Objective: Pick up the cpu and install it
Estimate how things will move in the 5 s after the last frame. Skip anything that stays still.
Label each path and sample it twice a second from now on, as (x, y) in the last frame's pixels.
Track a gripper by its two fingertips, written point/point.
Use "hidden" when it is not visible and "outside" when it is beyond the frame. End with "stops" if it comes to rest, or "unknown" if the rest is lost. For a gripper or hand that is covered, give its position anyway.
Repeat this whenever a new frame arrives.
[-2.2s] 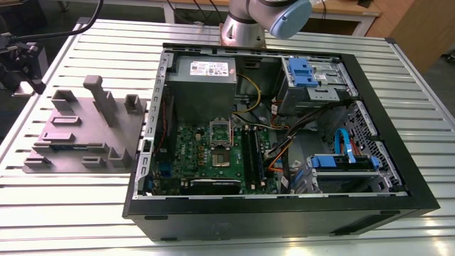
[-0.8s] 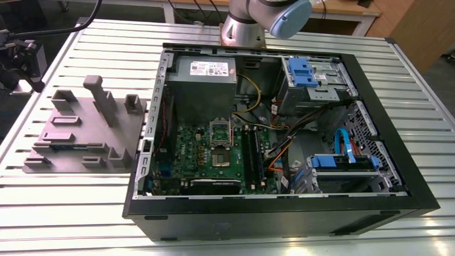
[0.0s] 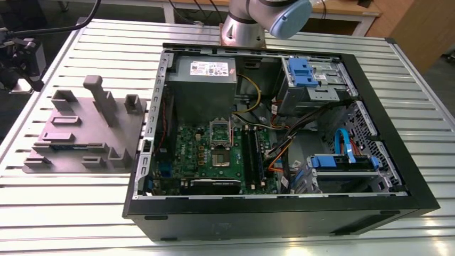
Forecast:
square silver CPU: (21, 86) (21, 86) (21, 85) (20, 85) (19, 84) (18, 82) (17, 81) (16, 80) stops
gripper: (40, 92)/(19, 92) (40, 92)/(18, 91) (40, 91)/(18, 90) (39, 90)/(18, 90) (39, 90)/(17, 89) (38, 88)/(16, 88) (37, 87)/(15, 86) (36, 86)/(13, 85) (34, 84)/(12, 83) stops

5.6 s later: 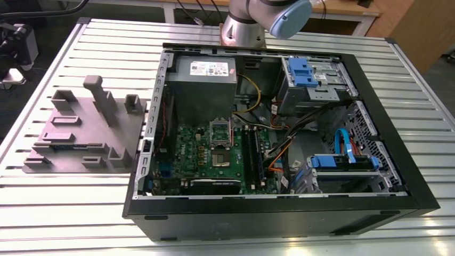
square silver CPU: (14, 77) (14, 77) (13, 76) (12, 75) (11, 74) (10, 73) (10, 72) (9, 72) stops

